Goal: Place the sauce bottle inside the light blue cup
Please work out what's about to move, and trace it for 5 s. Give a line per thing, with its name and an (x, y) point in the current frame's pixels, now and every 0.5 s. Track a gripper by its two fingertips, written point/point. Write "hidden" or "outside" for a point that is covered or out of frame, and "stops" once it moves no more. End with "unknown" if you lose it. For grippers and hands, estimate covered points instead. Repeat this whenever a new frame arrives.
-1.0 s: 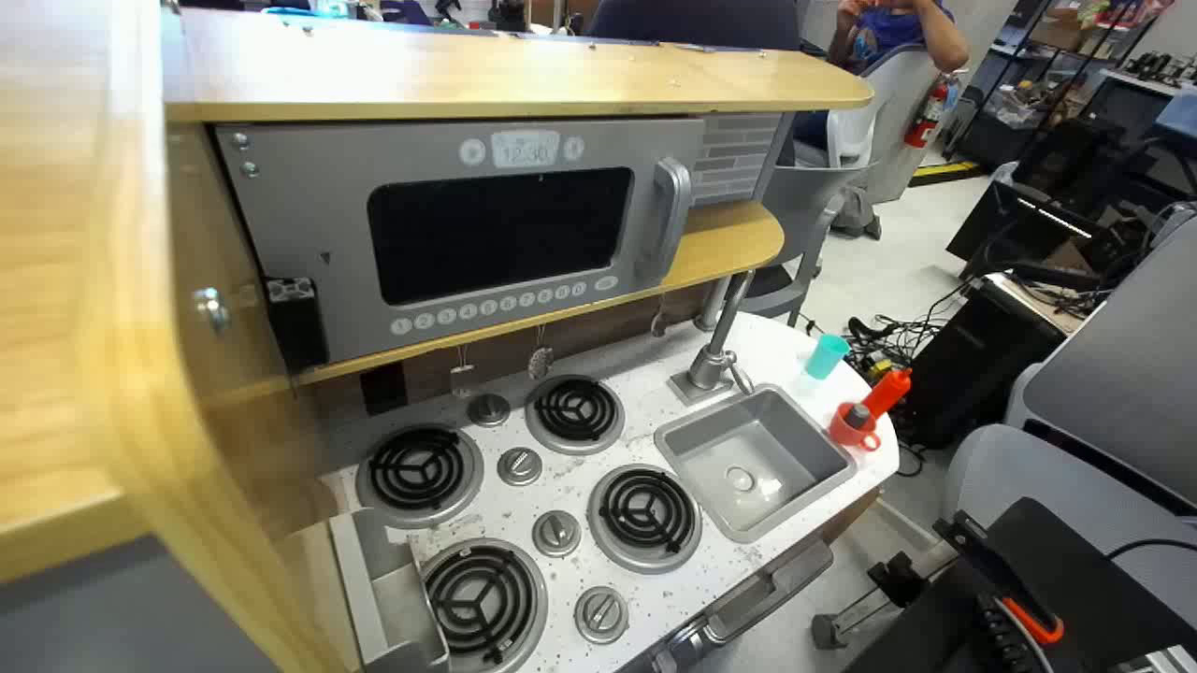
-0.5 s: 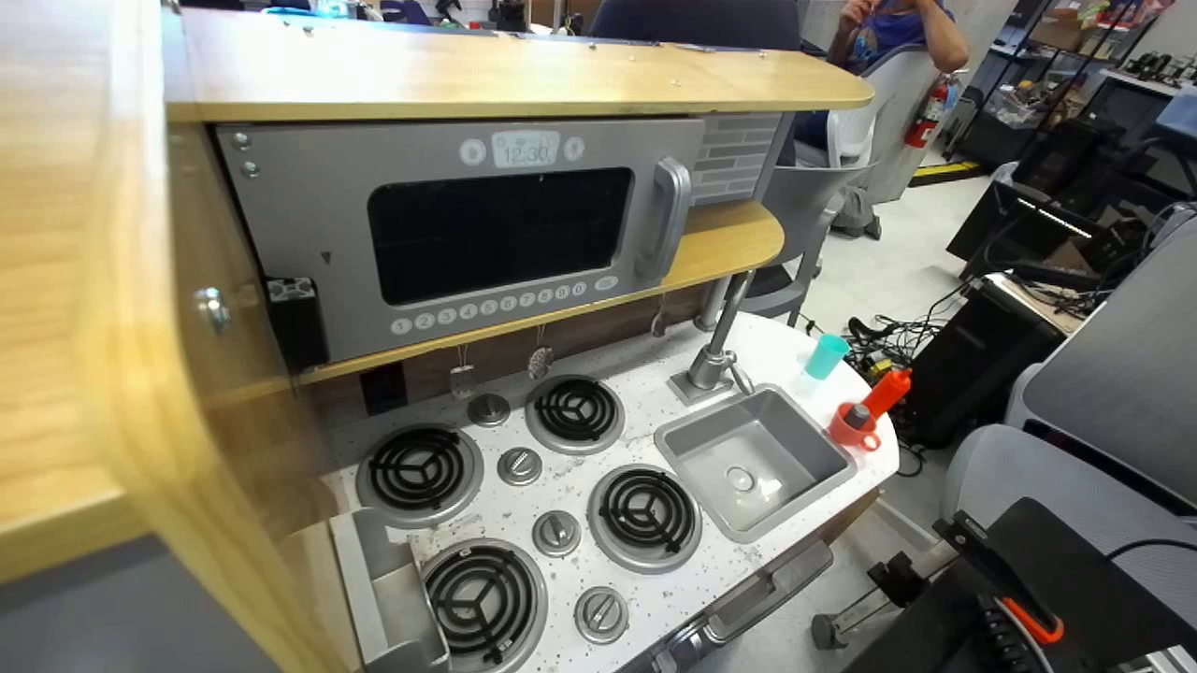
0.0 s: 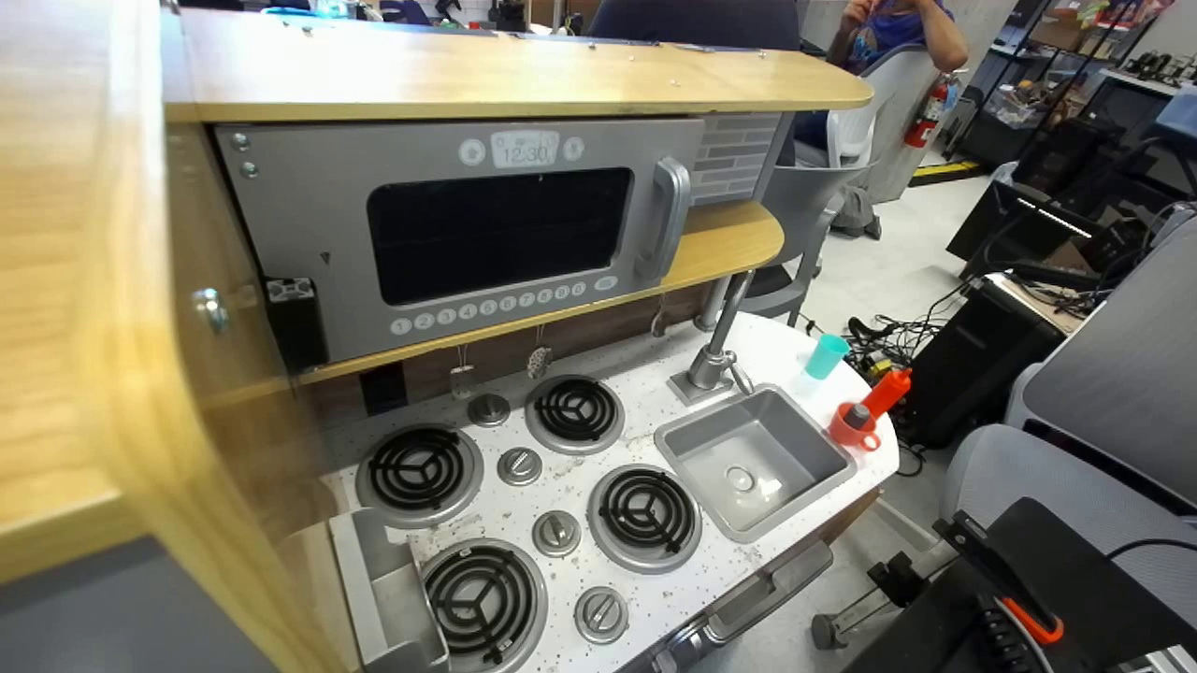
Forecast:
gripper: outside outside outside outside outside (1184, 249)/(1160, 265) (1103, 270)/(1073, 286) (1064, 298)/(1033, 313) (1028, 319)/(995, 336) (1001, 342)/(967, 357) (971, 354)/(935, 368)

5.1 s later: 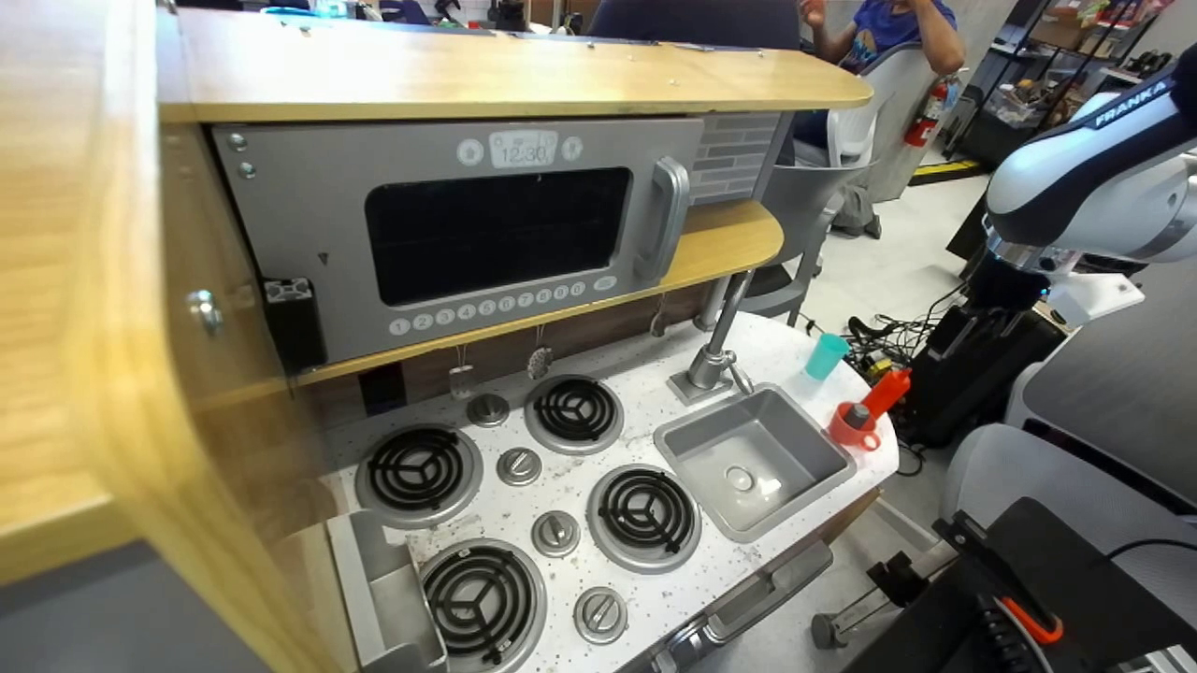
red sauce bottle: (886, 393) (886, 393) (885, 393) (883, 392) (885, 368) (879, 312) (865, 294) (856, 308) (852, 321) (844, 334) (829, 344)
gripper: (967, 356)/(931, 371) (948, 375)/(913, 389) (934, 377)/(898, 394) (910, 388)/(889, 399) (909, 366)/(894, 374) (902, 295)/(886, 300) (887, 289)/(870, 293) (873, 303)/(857, 306) (876, 323)/(858, 325) (871, 324)/(854, 325) (884, 320)/(849, 323)

